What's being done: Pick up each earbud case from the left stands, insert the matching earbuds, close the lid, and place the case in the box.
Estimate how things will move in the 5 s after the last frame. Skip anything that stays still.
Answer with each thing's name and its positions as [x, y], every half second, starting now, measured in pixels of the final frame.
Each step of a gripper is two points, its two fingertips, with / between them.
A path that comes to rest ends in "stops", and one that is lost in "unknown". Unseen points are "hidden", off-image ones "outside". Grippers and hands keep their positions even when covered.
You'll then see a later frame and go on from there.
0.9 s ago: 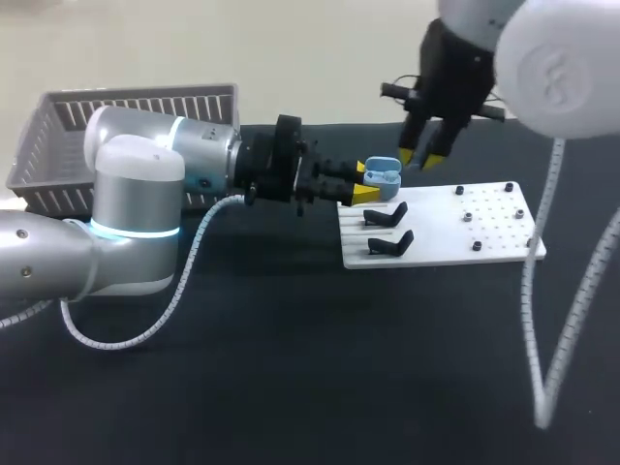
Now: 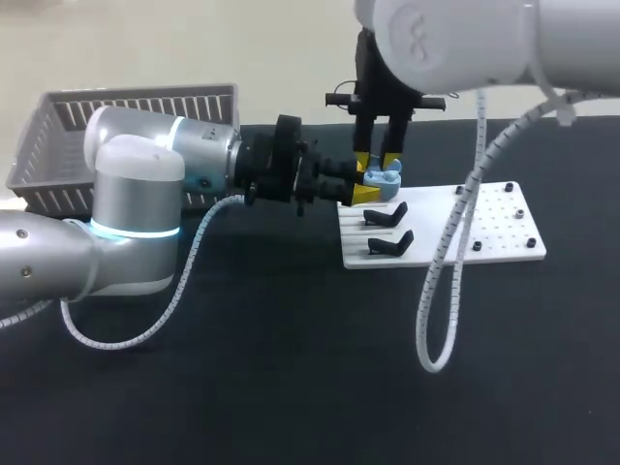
robot's right gripper: [369, 166]/[382, 167] [367, 168]/[380, 169] [368, 169]/[381, 170] [371, 169]/[383, 170] [372, 172]/[384, 173] [354, 150]/[406, 158] [397, 120]/[451, 150] [402, 150]/[456, 176] [396, 165]/[452, 189] [390, 167]/[448, 191] [391, 126]/[450, 150]

